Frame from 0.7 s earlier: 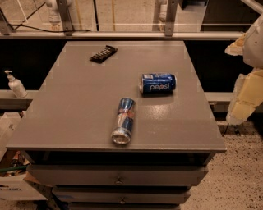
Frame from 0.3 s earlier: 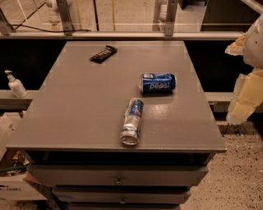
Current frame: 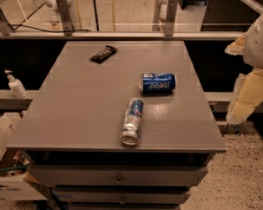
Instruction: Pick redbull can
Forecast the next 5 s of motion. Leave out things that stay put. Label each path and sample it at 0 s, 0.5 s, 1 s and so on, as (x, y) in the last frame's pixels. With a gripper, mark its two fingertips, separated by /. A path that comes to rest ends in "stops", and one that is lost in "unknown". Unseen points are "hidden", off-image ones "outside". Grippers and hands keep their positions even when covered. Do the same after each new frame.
blue and silver Red Bull can: (132, 121) (128, 121) (127, 121) (129, 121) (128, 121) (125, 121) (126, 121) (128, 121) (126, 121) stops
robot gripper: (225, 51)/(230, 123) (197, 50)/(214, 119) (173, 55)/(202, 119) (152, 62)/(193, 121) (139, 69)/(188, 125) (130, 78)/(185, 129) (114, 90)/(178, 131) (98, 101)/(168, 130) (91, 105)/(159, 125) (89, 108)/(152, 122) (97, 111)/(149, 122)

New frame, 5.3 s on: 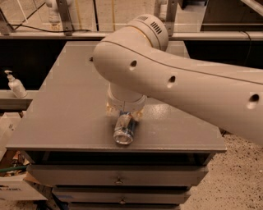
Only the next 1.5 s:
blue and silver Red Bull can: (126, 121) (125, 118) (125, 112) (123, 92)
robot gripper: (108, 115)/(139, 121) (114, 112)/(137, 118) (115, 104)/(139, 113) (114, 84)/(139, 98)

